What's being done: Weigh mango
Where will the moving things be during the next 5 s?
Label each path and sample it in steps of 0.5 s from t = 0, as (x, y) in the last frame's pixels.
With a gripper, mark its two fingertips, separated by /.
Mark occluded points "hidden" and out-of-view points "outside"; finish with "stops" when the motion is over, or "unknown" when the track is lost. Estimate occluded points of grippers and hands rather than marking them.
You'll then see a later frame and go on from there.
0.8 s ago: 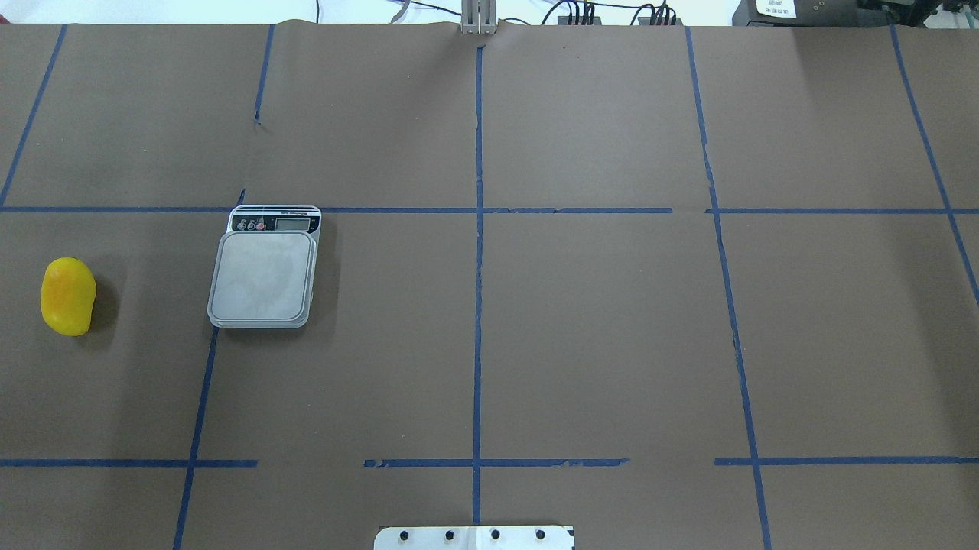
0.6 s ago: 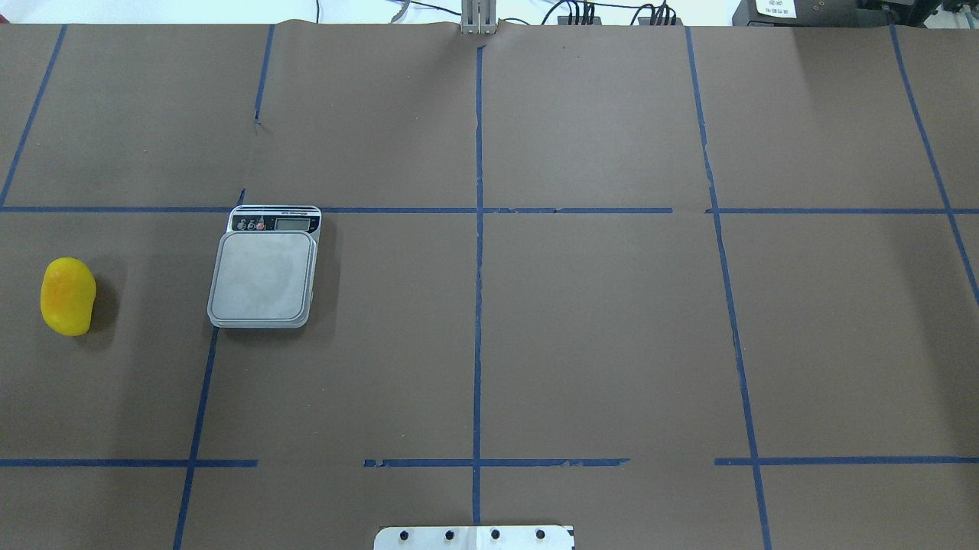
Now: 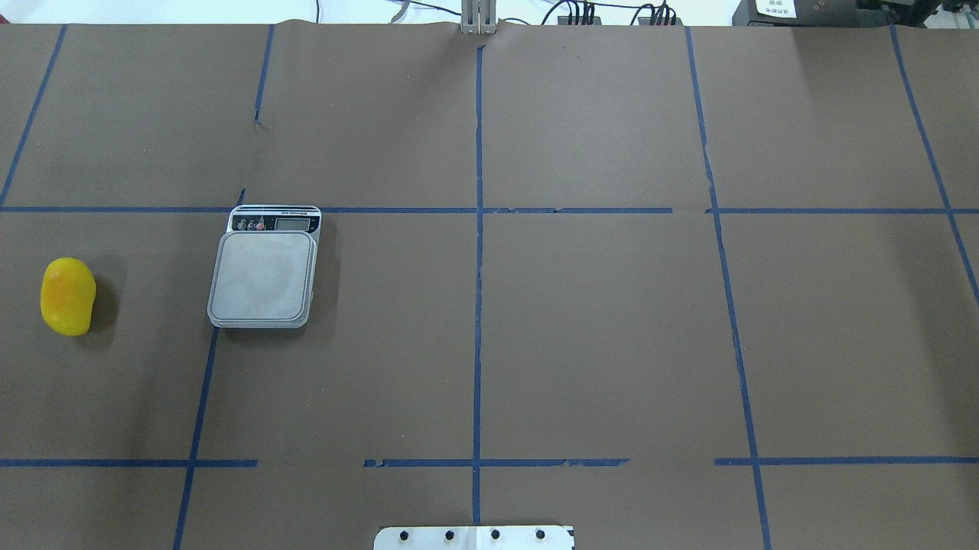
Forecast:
yellow mango: (67, 296) (67, 296) (67, 296) (67, 296) (67, 296) (67, 294) (83, 280) (125, 242) (177, 241) (234, 258) (239, 255)
robot's left gripper: outside outside outside/(48, 245) (23, 273)/(83, 267) (40, 286)/(98, 282) (48, 286)/(99, 282) (50, 270)/(91, 269) (93, 217)/(137, 215) (180, 234)/(221, 230) (218, 245)/(257, 242) (225, 245)/(264, 242)

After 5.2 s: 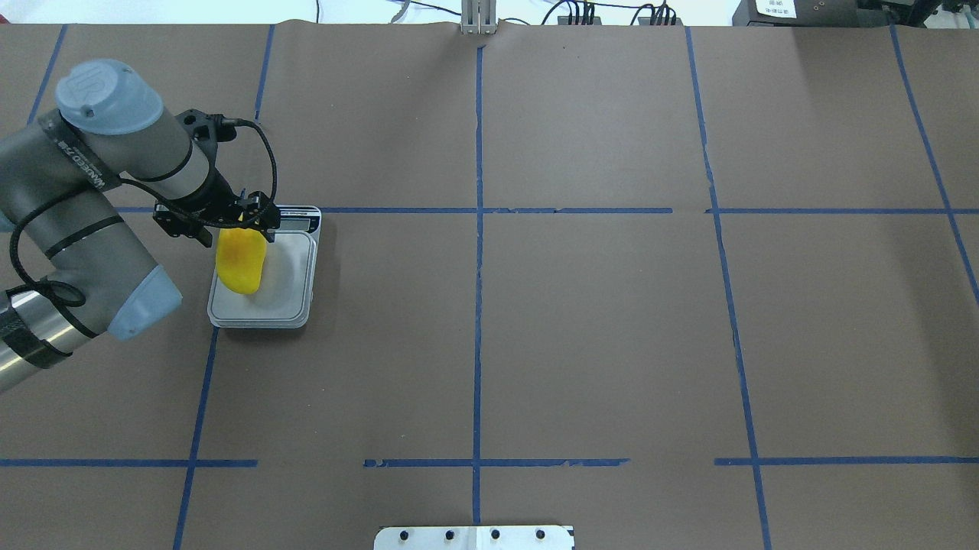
robot's left gripper: (212, 240)/(269, 236) (139, 183)/(202, 181) outside/(8, 135) outside outside outside outside outside stops

